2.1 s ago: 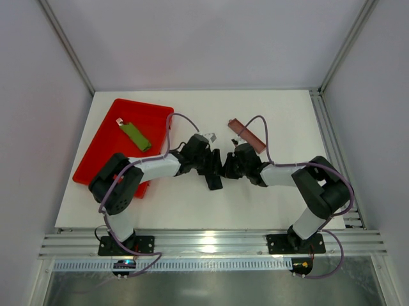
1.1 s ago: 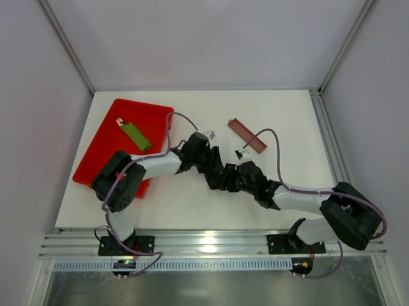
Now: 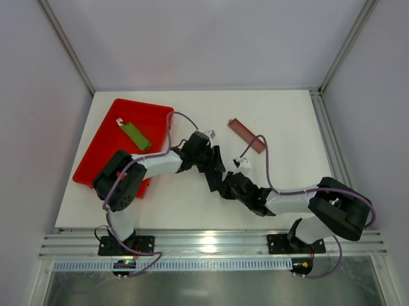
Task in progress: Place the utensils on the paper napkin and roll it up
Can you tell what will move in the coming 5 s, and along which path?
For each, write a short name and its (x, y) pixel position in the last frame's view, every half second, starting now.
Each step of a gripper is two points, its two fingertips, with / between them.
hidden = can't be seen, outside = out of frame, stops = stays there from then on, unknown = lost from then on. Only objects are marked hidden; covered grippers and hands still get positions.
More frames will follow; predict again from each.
robot's left gripper: (216, 171)/(225, 170) (216, 170)/(226, 169) (217, 169)/(226, 169) (218, 168)/(228, 167) (217, 166)/(227, 165) (211, 163)/(219, 162) (208, 177)/(209, 177) (213, 181)/(214, 181) (214, 184)/(215, 184) stops
robot's right gripper: (218, 187)/(219, 187) (220, 188)/(221, 188) (226, 177)/(235, 179) (219, 178)/(228, 178) (217, 183)/(218, 184) (216, 184)/(217, 184) (216, 184)/(217, 184) (215, 185)/(216, 185) (217, 185)/(220, 186) (225, 174)/(232, 177) (219, 171)/(223, 172)

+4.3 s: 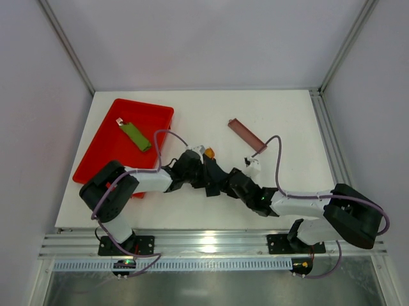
robot's right gripper: (220, 182)/(227, 184) (218, 164)/(223, 165) (223, 176)/(226, 177) (221, 179)/(223, 180) (229, 180)/(233, 181) (223, 168)/(232, 170) (222, 166)/(230, 167) (222, 170)/(228, 171) (222, 166)/(230, 168) (219, 163)/(227, 165) (222, 165)/(224, 165)

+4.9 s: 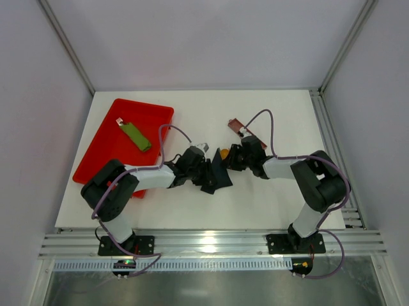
robot's left gripper: (212, 183)/(216, 182) (212, 183)/(217, 182) (207, 175)/(221, 175) (200, 166)/(215, 166) (198, 173)/(212, 171) (199, 170)/(213, 169) (208, 165)/(219, 166) (215, 167)/(222, 170) (221, 163)/(223, 166) (222, 167)/(222, 169) (222, 168)/(222, 169)
robot's right gripper: (221, 165)/(224, 165) (224, 164)/(224, 164) (223, 165)/(223, 165) (223, 165)/(223, 165) (224, 166)/(224, 166) (225, 161)/(225, 161) (225, 157)/(225, 157) (221, 161)/(221, 161) stops

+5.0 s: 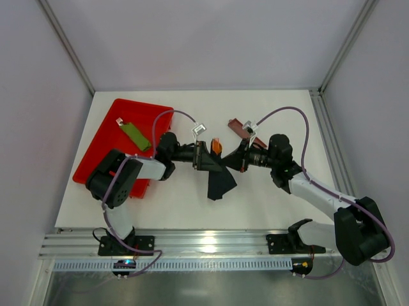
black napkin wrapped around utensils: (219, 172) (219, 171) (221, 164) (219, 158) stops
robot's left gripper: (222, 168)/(222, 169) (223, 167)/(223, 167) (224, 159)/(224, 159) (222, 152)/(222, 152) (222, 152)/(223, 152) (223, 151)/(223, 151) (223, 152)/(223, 152) (223, 154)/(223, 154) stops
robot's right gripper: (219, 161)/(220, 161) (220, 160)/(223, 158) (228, 157)/(232, 154) (219, 167)/(226, 164) (219, 164)/(226, 161) (216, 164)/(224, 160) (218, 164)/(226, 159) (215, 166)/(224, 161) (214, 169)/(222, 163) (216, 170)/(224, 165) (214, 172)/(221, 166)

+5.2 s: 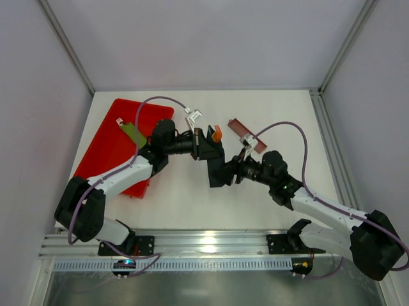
black napkin wrapped around utensils: (216, 158) (218, 158) (219, 157) (218, 157) (217, 157) (217, 157) (216, 155) (214, 151) (200, 135) (168, 135) (138, 145)
robot's left gripper: (222, 154)/(223, 155) (223, 154)/(224, 154) (223, 151)/(226, 154) (227, 154)/(228, 157) (227, 156)/(227, 156) (227, 156)/(227, 156) (225, 155)/(228, 157) (216, 153)/(222, 158) (172, 141)/(188, 141) (124, 155)/(144, 145) (115, 169)/(129, 157)
robot's right gripper: (212, 173)/(219, 167) (215, 173)/(215, 172) (217, 173)/(217, 172) (215, 172)/(215, 171) (215, 173)/(220, 167) (221, 167)/(225, 162) (219, 164)/(219, 164) (217, 161)/(218, 161) (203, 142)/(203, 141) (143, 134)/(143, 134) (131, 152)/(131, 152)

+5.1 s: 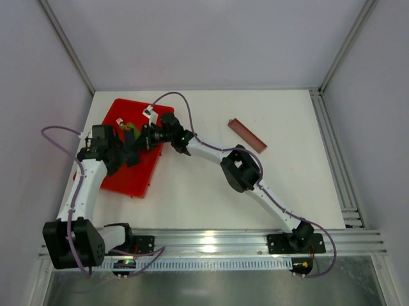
black napkin wrapped around utensils: (131, 147) (134, 145) (146, 125) (154, 135) (155, 138) (153, 136) (152, 136) (152, 136) (151, 135) (141, 134) (127, 136)
robot's left gripper: (118, 169)/(130, 157) (115, 166)/(128, 153) (129, 142)/(139, 130) (144, 132)/(147, 123) (150, 133)/(153, 128) (153, 139)/(155, 133) (157, 134)/(158, 130) (158, 133)/(158, 130) (159, 133)/(159, 133) (144, 126)/(145, 125) (133, 140)/(133, 139)
robot's right gripper: (131, 151)/(131, 151) (134, 150)/(134, 150) (146, 130)/(146, 130) (156, 144)/(156, 144) (156, 143)/(156, 143) (154, 140)/(154, 140) (153, 142)/(153, 142) (153, 142)/(153, 142) (156, 142)/(156, 142) (169, 129)/(171, 129) (158, 124)/(162, 124)

